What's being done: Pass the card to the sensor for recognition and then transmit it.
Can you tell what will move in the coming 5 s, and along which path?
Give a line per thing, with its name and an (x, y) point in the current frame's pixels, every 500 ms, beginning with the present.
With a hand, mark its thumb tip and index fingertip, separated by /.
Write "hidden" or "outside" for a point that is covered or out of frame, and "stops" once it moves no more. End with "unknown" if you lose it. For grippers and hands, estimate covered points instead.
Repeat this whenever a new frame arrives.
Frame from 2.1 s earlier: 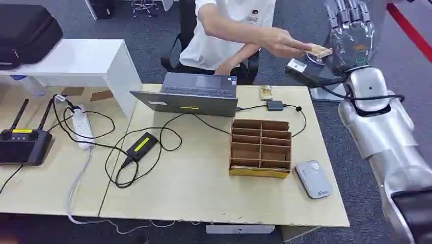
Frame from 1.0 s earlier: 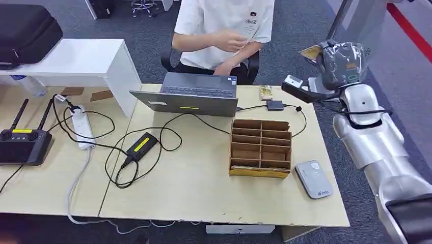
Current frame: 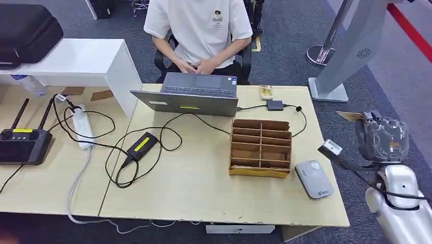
yellow printed card: (351, 117) (347, 134) (343, 151) (338, 162) (334, 170) (342, 154) (358, 123) (330, 53) (294, 37) (270, 73) (266, 89)
five-fingered robot hand: (358, 123)/(365, 114) (354, 140)/(359, 131) (351, 157)/(354, 149) (346, 169)/(349, 160) (340, 176)/(343, 168) (348, 160)/(353, 152) (364, 130)/(372, 121) (337, 59)/(342, 47) (301, 42)/(303, 30) (295, 60)/(294, 20) (296, 88)/(304, 43)
human hand on the left: (196, 69)/(194, 73) (200, 65)/(197, 71) (203, 60)/(200, 68) (202, 61)/(200, 69) (200, 65)/(197, 71) (198, 66)/(195, 72) (198, 65)/(195, 72) (196, 71)/(192, 75) stops
human hand on the right: (194, 65)/(196, 73) (197, 61)/(198, 70) (200, 58)/(199, 67) (200, 59)/(197, 67) (198, 64)/(194, 70) (198, 66)/(193, 71) (197, 65)/(192, 70) (263, 64)/(277, 60) (275, 60)/(296, 47) (262, 71)/(271, 73) (257, 78)/(266, 84)

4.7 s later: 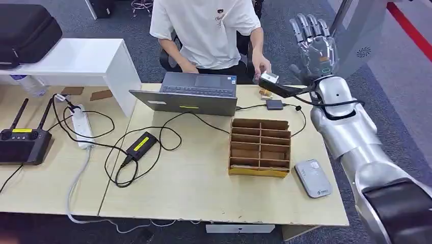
five-fingered robot hand: (292, 67)/(292, 20) (299, 102)/(313, 59) (307, 127)/(329, 84) (305, 150)/(317, 107) (301, 171)/(305, 127) (288, 179)/(289, 136) (278, 186)/(277, 144) (279, 186)/(279, 146) (278, 184)/(279, 147) (278, 178)/(279, 148) (280, 172)/(280, 154)
human hand on the left: (198, 70)/(195, 75) (199, 70)/(196, 75) (199, 70)/(196, 75) (199, 70)/(196, 75) (199, 70)/(196, 75) (199, 70)/(196, 75) (199, 70)/(196, 75) (200, 69)/(197, 74) (205, 63)/(203, 72) (205, 66)/(202, 73) (205, 68)/(201, 73)
human hand on the right: (257, 78)/(264, 82) (257, 78)/(267, 85) (260, 91)/(275, 94) (258, 91)/(272, 94) (256, 91)/(269, 94) (256, 93)/(266, 98) (255, 94)/(264, 99) (243, 87)/(252, 89) (205, 62)/(202, 69) (205, 65)/(203, 71) (205, 67)/(205, 73)

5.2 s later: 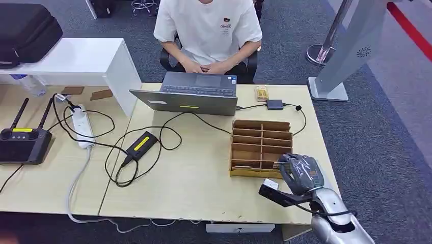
tan printed card: (281, 166) (283, 168) (288, 162) (292, 143) (299, 114) (316, 57) (308, 58) (277, 79) (265, 90) stops
five-fingered robot hand: (282, 169)/(281, 160) (283, 171)/(283, 162) (289, 160)/(290, 150) (294, 141)/(294, 130) (302, 112)/(303, 100) (318, 57)/(324, 43) (320, 54)/(324, 39) (331, 58)/(336, 32) outside outside outside
human hand on the left: (205, 68)/(201, 73) (205, 68)/(202, 73) (205, 68)/(202, 73) (200, 69)/(197, 74) stops
human hand on the right: (205, 67)/(205, 73) (205, 67)/(205, 73) (204, 66)/(204, 72) (239, 79)/(244, 84) (274, 83)/(283, 90) (306, 57)/(311, 70) (305, 52)/(306, 65) (276, 73)/(282, 83) (264, 85)/(272, 90) (259, 88)/(269, 93) (256, 91)/(267, 96)

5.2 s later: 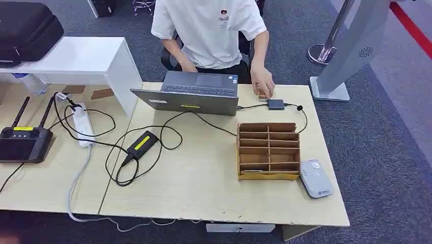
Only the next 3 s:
human hand on the right: (256, 93)/(267, 97) (239, 84)/(250, 91) (216, 73)/(223, 82) (211, 71)/(216, 80) (201, 64)/(199, 71) stops

